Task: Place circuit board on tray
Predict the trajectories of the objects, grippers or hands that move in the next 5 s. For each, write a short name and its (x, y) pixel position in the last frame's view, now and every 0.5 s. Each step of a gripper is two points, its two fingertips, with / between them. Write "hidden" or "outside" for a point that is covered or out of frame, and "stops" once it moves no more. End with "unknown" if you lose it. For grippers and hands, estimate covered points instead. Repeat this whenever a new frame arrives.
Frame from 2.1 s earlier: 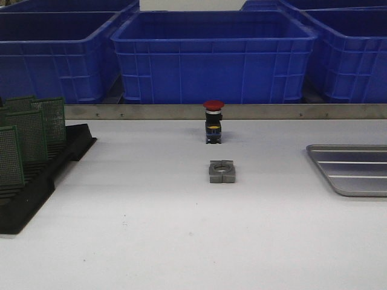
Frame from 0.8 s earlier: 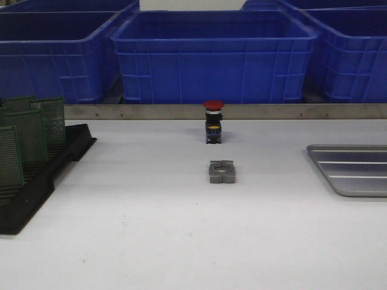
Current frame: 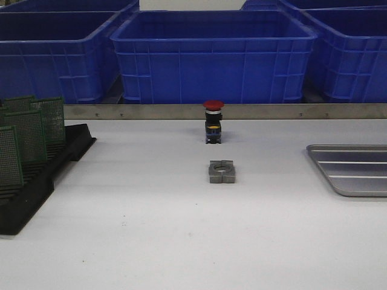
green perforated circuit board: (1, 156) (1, 156) (1, 156) (0, 158) (0, 136) (64, 101) (111, 100) (158, 99) (186, 98) stops
robot's left gripper: outside outside (23, 127)/(13, 144) (13, 159)/(11, 162) (14, 136)/(13, 137) (86, 89)/(86, 89) (190, 75)/(190, 75) (211, 77)/(211, 77) stops

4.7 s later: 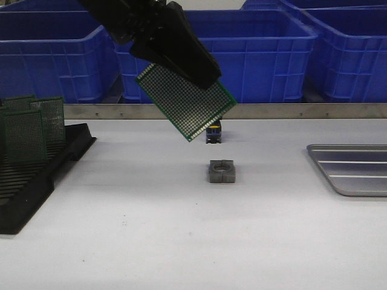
green perforated circuit board: (186, 98) (186, 98) (186, 98) (186, 98) (186, 98) (190, 97) (212, 92) (233, 87) (268, 92) (340, 136) (349, 162)
robot's left gripper: (211, 77)/(211, 77) (211, 77)/(211, 77) (211, 77)/(211, 77) (211, 77)/(211, 77) (211, 77)/(211, 77) (211, 77)/(211, 77) (209, 80)/(209, 80) (212, 73)/(210, 77) (196, 21)/(195, 24) (181, 21)/(179, 24) (181, 21)/(179, 23)
robot's right gripper: outside outside outside outside (238, 87)/(255, 76) (210, 107)/(227, 97) (212, 107)/(214, 106) (213, 103)/(213, 103) (297, 98)/(298, 98) (355, 152)/(355, 152) (353, 160)/(377, 171)

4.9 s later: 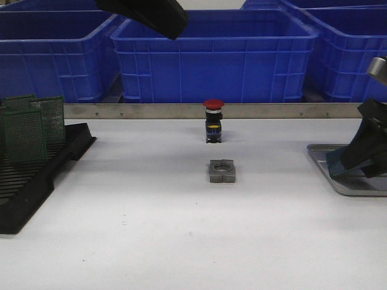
green perforated circuit board: (25, 137) (25, 137) (25, 137) (25, 137) (25, 137) (25, 137) (25, 137) (25, 137) (25, 137) (24, 137) (42, 120)
robot's left gripper: (181, 21)/(179, 23) (181, 21)/(179, 23) (179, 17)/(180, 19) (179, 15)/(181, 16) (179, 15)/(181, 16) (142, 26)/(140, 30) (53, 33)/(46, 43) (16, 59)/(6, 71) (31, 104)/(23, 117) (30, 124)/(28, 128) (32, 112)/(32, 113)
robot's right gripper: (353, 161)/(371, 170) (380, 112)/outside outside outside outside outside outside stops

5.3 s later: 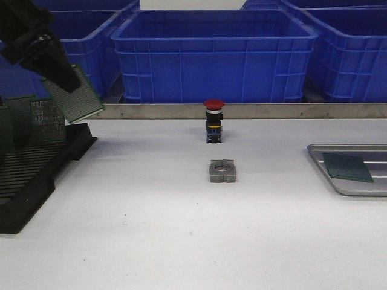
green perforated circuit board: (73, 94) (142, 93) (211, 93) (213, 92) (215, 90) (215, 90) (215, 90) (226, 89) (284, 99) (341, 151) (348, 163)
robot's left gripper: (78, 83)/(78, 84) (188, 82)/(188, 82) (212, 82)/(212, 83) (214, 81)/(214, 81) (216, 79)/(216, 79) (216, 79)/(216, 79) (216, 79)/(216, 79) (220, 72)/(220, 75) (207, 11)/(210, 17) (210, 4)/(214, 8) outside
robot's right gripper: outside outside outside outside (360, 63)/(378, 54) (264, 84)/(279, 77) (232, 104)/(242, 99) (232, 106)/(232, 106) (316, 110)/(316, 110) (371, 154)/(381, 159) outside

